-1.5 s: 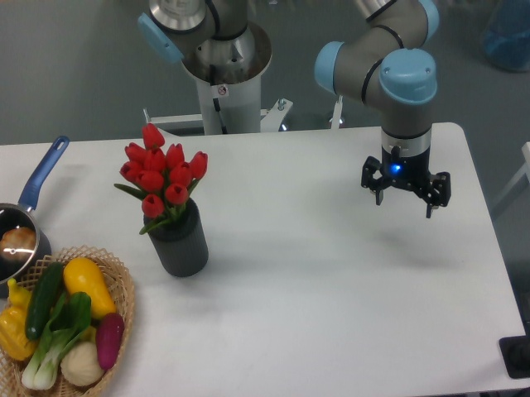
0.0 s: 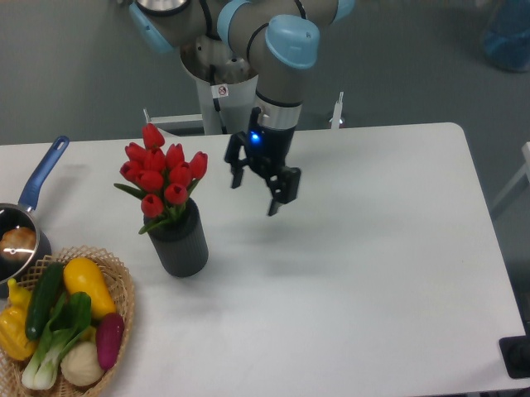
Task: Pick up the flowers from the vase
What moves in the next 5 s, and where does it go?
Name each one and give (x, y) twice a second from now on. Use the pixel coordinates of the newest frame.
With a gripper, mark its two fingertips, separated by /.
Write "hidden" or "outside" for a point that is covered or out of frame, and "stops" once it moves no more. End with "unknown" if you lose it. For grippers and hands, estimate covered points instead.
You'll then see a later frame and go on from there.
red tulip bouquet: (163, 181) (163, 181) (161, 182) (158, 183) (157, 182) (160, 176) (161, 163) (156, 129) (205, 106) (340, 113) (442, 151)
dark ribbed cylindrical vase: (177, 237) (177, 237) (177, 237) (177, 236) (176, 236) (174, 242) (173, 247) stops
gripper: (271, 211)/(236, 187) (219, 215)/(191, 184) (192, 214)/(166, 181) (172, 204)/(171, 203) (171, 203)/(171, 203) (170, 199)/(170, 199) (176, 192)/(176, 192) (163, 153)/(163, 153) (186, 123)/(186, 123) (365, 125)/(365, 125) (453, 156)/(453, 156)

